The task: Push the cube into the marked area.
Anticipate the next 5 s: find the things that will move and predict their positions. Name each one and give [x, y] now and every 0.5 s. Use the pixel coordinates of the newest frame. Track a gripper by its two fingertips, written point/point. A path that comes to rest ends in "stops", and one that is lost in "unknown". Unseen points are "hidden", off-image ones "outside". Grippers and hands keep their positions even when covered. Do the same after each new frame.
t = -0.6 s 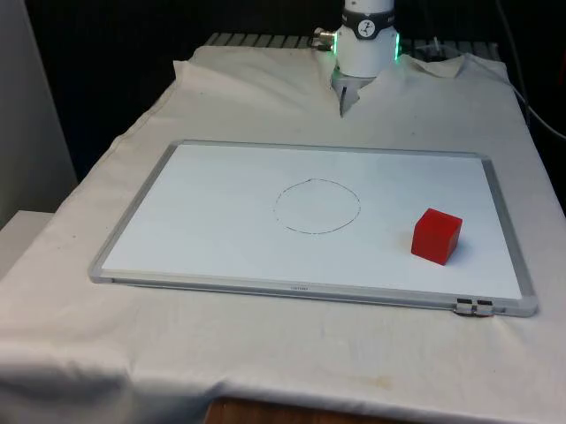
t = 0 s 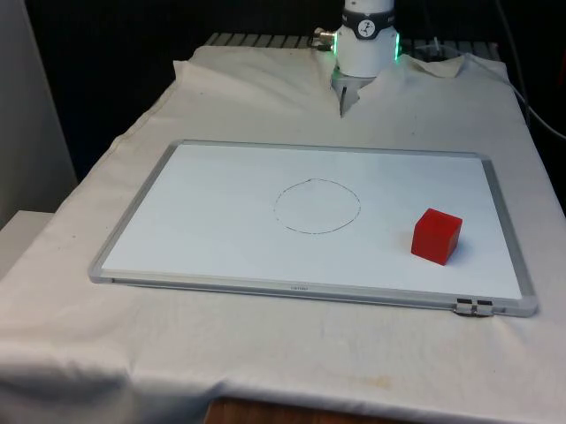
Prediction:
black gripper: outside outside outside [463, 51]/[470, 51] [500, 90]/[506, 90] [530, 125]/[537, 125] [530, 161]/[537, 161] [530, 198]/[537, 198] [515, 225]/[521, 225] [490, 247]/[496, 247] [456, 248]/[463, 249]

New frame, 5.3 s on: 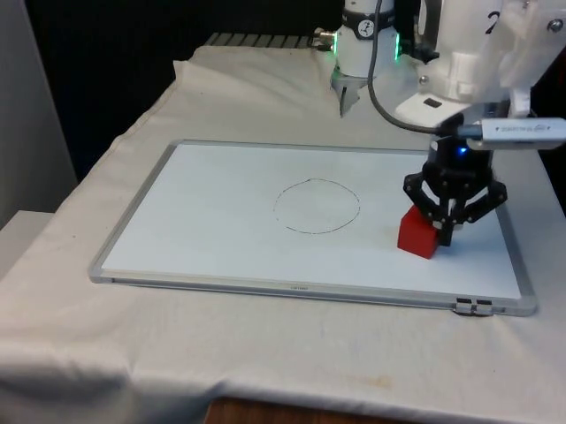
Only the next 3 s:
red cube: [422, 231] [388, 221] [358, 214] [350, 206] [342, 198] [337, 193] [335, 192]
black gripper: [441, 245]/[447, 246] [404, 235]/[410, 236] [371, 230]/[377, 231] [362, 225]/[368, 227] [353, 220]/[358, 222] [349, 207]/[354, 209] [351, 182]/[356, 184]

